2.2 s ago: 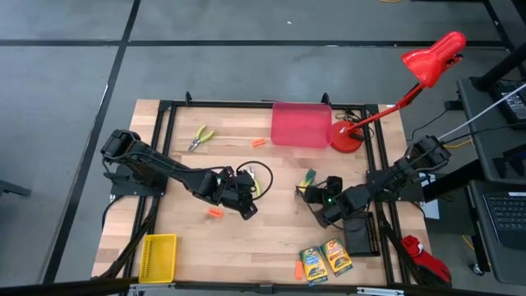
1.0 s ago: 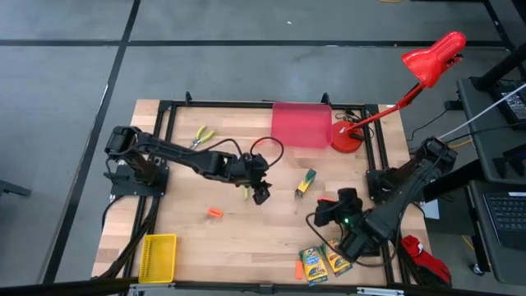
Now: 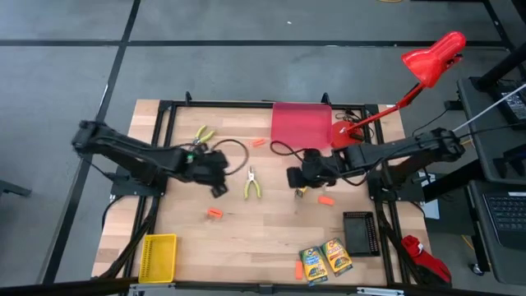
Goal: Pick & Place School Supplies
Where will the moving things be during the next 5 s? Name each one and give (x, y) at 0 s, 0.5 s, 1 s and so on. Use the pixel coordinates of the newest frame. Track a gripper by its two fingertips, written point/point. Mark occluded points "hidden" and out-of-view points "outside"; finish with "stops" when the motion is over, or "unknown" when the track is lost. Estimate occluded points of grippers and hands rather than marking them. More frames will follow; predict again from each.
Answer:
robot's left gripper: (221, 164)/(226, 175) (215, 181)/(216, 193) (222, 165)/(227, 176) (225, 163)/(231, 172) (225, 163)/(231, 173) (226, 163)/(231, 173) (225, 161)/(231, 171) (225, 160)/(231, 170) stops
robot's right gripper: (291, 184)/(298, 184) (289, 212)/(287, 203) (306, 186)/(299, 180) (317, 185)/(309, 180) (305, 186)/(298, 180) (308, 187)/(301, 182) (308, 186)/(298, 176) (311, 189)/(299, 178) (311, 186)/(300, 176) (308, 185)/(302, 180) (304, 183)/(302, 181)

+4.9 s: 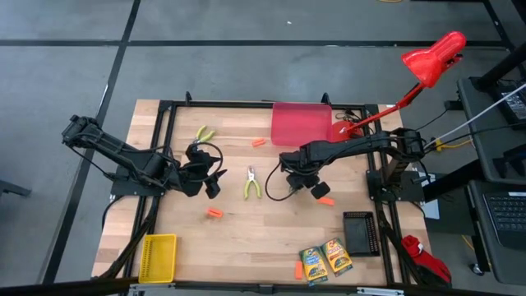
yellow and green crayon box: (300, 181) hidden (294, 101) (304, 111) (309, 122) (307, 129) stops
robot's left gripper: (221, 160)/(227, 170) (221, 160)/(227, 170) (221, 160)/(227, 170) (221, 160)/(227, 170) (221, 165)/(227, 175) (221, 168)/(226, 178) (220, 166)/(224, 177) (228, 189)/(229, 201) (241, 212)/(239, 223) (256, 226)/(257, 233) (278, 245)/(278, 247)
robot's right gripper: (305, 184)/(303, 181) (288, 157)/(287, 154) (297, 112)/(297, 109) (307, 109)/(310, 107) (313, 124)/(317, 123) (305, 129)/(316, 126) (310, 168)/(319, 162) (302, 206)/(309, 202) (318, 247)/(318, 247) (340, 267)/(340, 267) (347, 270)/(347, 270)

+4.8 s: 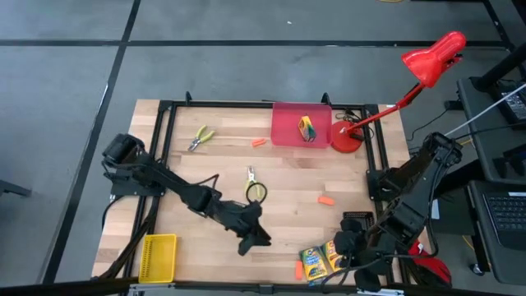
robot's left gripper: (271, 240)/(271, 244) (289, 243)/(289, 243) (302, 249)/(302, 249) (306, 255)/(306, 255) (305, 252)/(305, 252) (302, 241)/(302, 241) (289, 211)/(289, 211) (253, 207)/(253, 207) (236, 200)/(236, 200) (239, 184)/(239, 184) (241, 178)/(241, 178)
robot's right gripper: (341, 267)/(341, 267) (344, 270)/(344, 270) (338, 264)/(338, 264) (343, 266)/(343, 266) (346, 269)/(346, 269) (347, 270)/(347, 270) (337, 271)/(337, 271) (322, 265)/(322, 265) (323, 249)/(323, 249) (330, 244)/(330, 244) (337, 251)/(337, 251)

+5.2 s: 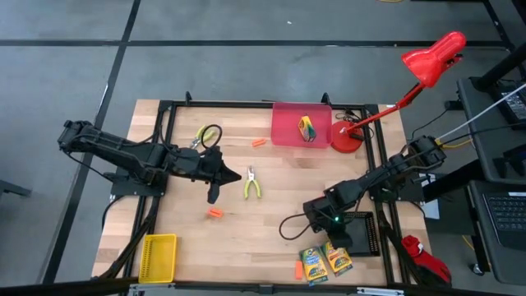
robot's right gripper: (335, 249)/(335, 249) (332, 247)/(332, 247) (329, 244)/(329, 244) (328, 243)/(328, 243) (324, 240)/(324, 240) (322, 235)/(322, 235) (322, 237)/(322, 237) (331, 248)/(331, 248) (333, 251)/(333, 251) (330, 250)/(330, 250) (329, 249)/(329, 249)

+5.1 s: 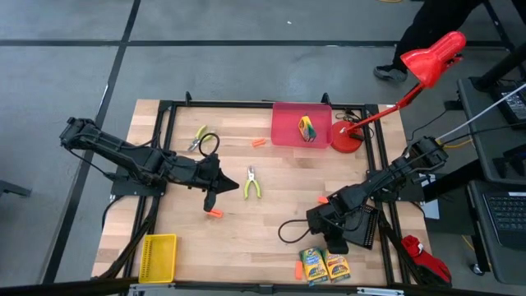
yellow and green crayon box: (335, 262) (335, 262) (334, 259) (332, 253) (330, 247) (330, 247) (330, 246) (330, 246) (330, 246) (330, 246) hidden
robot's right gripper: (329, 250)/(329, 250) (329, 252)/(329, 252) (327, 250)/(327, 250) (327, 249)/(327, 249) (322, 241)/(322, 241) (321, 236)/(321, 236) (320, 235)/(320, 235) (309, 221)/(309, 221) (302, 204)/(302, 204) (344, 251)/(342, 247) (337, 264)/(335, 251)

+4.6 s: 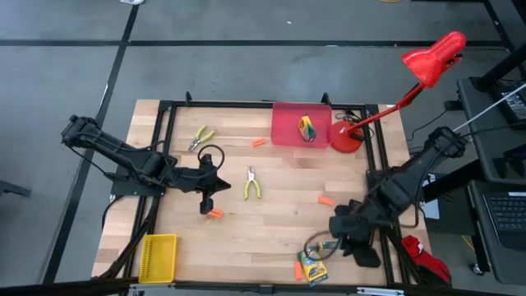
yellow and green crayon box: (330, 246) hidden hidden hidden hidden hidden hidden (309, 238) hidden hidden (287, 116)
robot's right gripper: (343, 255)/(341, 249) (335, 264)/(333, 251) (329, 256)/(328, 248) (330, 252)/(329, 244) (330, 255)/(329, 246) (331, 255)/(330, 247) (331, 254)/(331, 248) (325, 245)/(325, 244) (298, 189)/(298, 189) (292, 121)/(292, 121) (296, 107)/(296, 107)

